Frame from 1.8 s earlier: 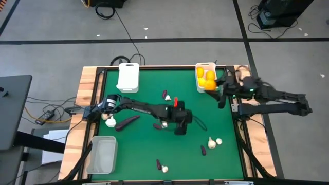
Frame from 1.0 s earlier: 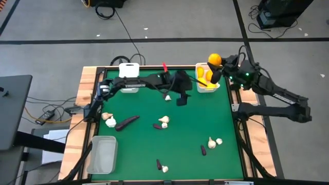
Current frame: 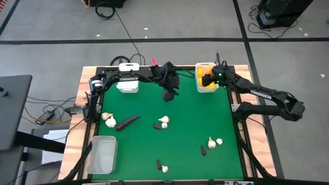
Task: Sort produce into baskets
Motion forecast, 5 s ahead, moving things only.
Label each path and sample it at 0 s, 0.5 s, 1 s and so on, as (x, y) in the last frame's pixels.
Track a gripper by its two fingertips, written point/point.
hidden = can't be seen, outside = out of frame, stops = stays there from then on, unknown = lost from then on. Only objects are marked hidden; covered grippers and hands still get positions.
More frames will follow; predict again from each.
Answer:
orange: (209, 72) (207, 74) (206, 77) stops
robot's left gripper: (179, 88)/(179, 94) (177, 82)/(177, 87) (172, 78)/(172, 84) (162, 84)/(162, 90) (151, 99)/(151, 106) (152, 106)/(152, 112) (158, 108)/(159, 114) (164, 109)/(164, 115) (158, 104)/(160, 110) (155, 105)/(157, 110) (155, 104)/(157, 110)
robot's right gripper: (205, 75)/(211, 73) (200, 76)/(209, 74) (199, 74)/(205, 71) (197, 90)/(198, 82) (194, 110)/(191, 98) (180, 111)/(179, 101) (176, 104)/(178, 99) (176, 98)/(180, 93) (169, 93)/(172, 87) (166, 93)/(166, 87) (167, 95)/(164, 89)

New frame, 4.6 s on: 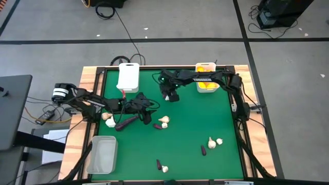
robot's left gripper: (155, 105)/(157, 110) (155, 104)/(157, 109) (156, 91)/(159, 96) (164, 91)/(167, 96) (163, 89)/(167, 93) (163, 92)/(166, 95) (157, 90)/(159, 92) (139, 76)/(141, 78) (131, 71)/(134, 73) (130, 70)/(133, 72) (128, 76)/(132, 79)
robot's right gripper: (167, 94)/(166, 88) (167, 95)/(165, 89) (171, 90)/(170, 84) (179, 84)/(181, 79) (184, 92)/(185, 86) (183, 93)/(184, 88) (182, 95)/(184, 89) (181, 98)/(182, 92) (181, 100)/(182, 94) (180, 102)/(181, 96) (177, 102)/(178, 97)

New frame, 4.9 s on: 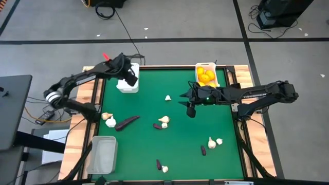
large eggplant: (126, 123) (126, 123) (126, 123) (127, 122) (127, 120) (130, 102) (134, 80) (132, 80) (129, 80) stops
robot's left gripper: (128, 74)/(132, 77) (131, 98)/(134, 101) (133, 116)/(134, 120) (132, 120)/(134, 124) (131, 116)/(133, 119) (141, 101)/(143, 105) (135, 71)/(138, 73) (131, 73)/(135, 75) (132, 71)/(136, 74) (147, 95)/(147, 100) (153, 117)/(152, 123)
robot's right gripper: (179, 102)/(180, 96) (169, 104)/(171, 98) (167, 106)/(169, 101) (167, 106)/(168, 101) (167, 107)/(168, 101) (167, 110)/(168, 105) (168, 111)/(169, 105) (170, 110)/(171, 105) (169, 109)/(171, 103) (169, 109)/(170, 103) (171, 106)/(173, 100)

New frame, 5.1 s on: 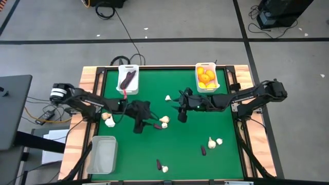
small eggplant: (157, 126) (158, 125) (159, 121) (142, 91) (136, 84) (133, 83) stops
robot's left gripper: (155, 120)/(153, 125) (157, 125)/(156, 130) (157, 120)/(157, 123) (142, 89)/(144, 92) (125, 78)/(128, 80) (129, 81)/(134, 85) (149, 102)/(149, 109) (157, 119)/(155, 127) (163, 128)/(160, 135) (164, 126)/(162, 134) (166, 125)/(164, 132)
robot's right gripper: (171, 106)/(173, 100) (171, 107)/(173, 101) (171, 107)/(173, 101) (172, 107)/(173, 101) (172, 107)/(173, 102) (173, 109)/(174, 104) (194, 126)/(196, 121) (203, 145)/(207, 141) (203, 153)/(207, 151) (195, 147)/(195, 147) (171, 133)/(171, 133)

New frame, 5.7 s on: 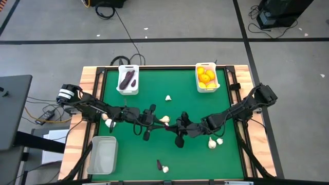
small eggplant: (166, 126) (161, 103) (137, 75) (136, 76) stops
robot's left gripper: (166, 125)/(165, 127) (161, 102)/(161, 102) (136, 73)/(137, 74) (126, 70)/(130, 73) (146, 86)/(148, 92) (151, 129)/(147, 136) (153, 152)/(149, 158) (161, 162)/(156, 168) (160, 163)/(157, 165) (162, 148)/(161, 150) (152, 103)/(152, 104)
robot's right gripper: (168, 129)/(168, 128) (173, 123)/(175, 119) (176, 122)/(179, 118) (177, 122)/(179, 118) (177, 135)/(179, 131) (178, 141)/(180, 136) (178, 141)/(181, 136) (178, 140)/(181, 136) (179, 140)/(181, 136) (179, 143)/(181, 139) (177, 135)/(179, 131)

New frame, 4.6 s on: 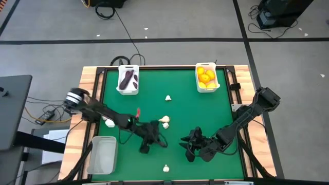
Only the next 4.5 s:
robot's left gripper: (161, 141)/(160, 143) (148, 95)/(149, 97) (132, 81)/(133, 82) (129, 78)/(132, 81) (129, 76)/(132, 80) (136, 93)/(138, 99) (122, 107)/(125, 112) (129, 105)/(132, 110) (140, 106)/(143, 112) (147, 103)/(149, 109)
robot's right gripper: (179, 144)/(181, 140) (176, 131)/(177, 126) (172, 107)/(175, 103) (172, 102)/(176, 97) (170, 103)/(174, 97) (165, 99)/(168, 92) (159, 107)/(161, 100) (159, 100)/(163, 93) (166, 101)/(170, 95) (167, 101)/(169, 99)

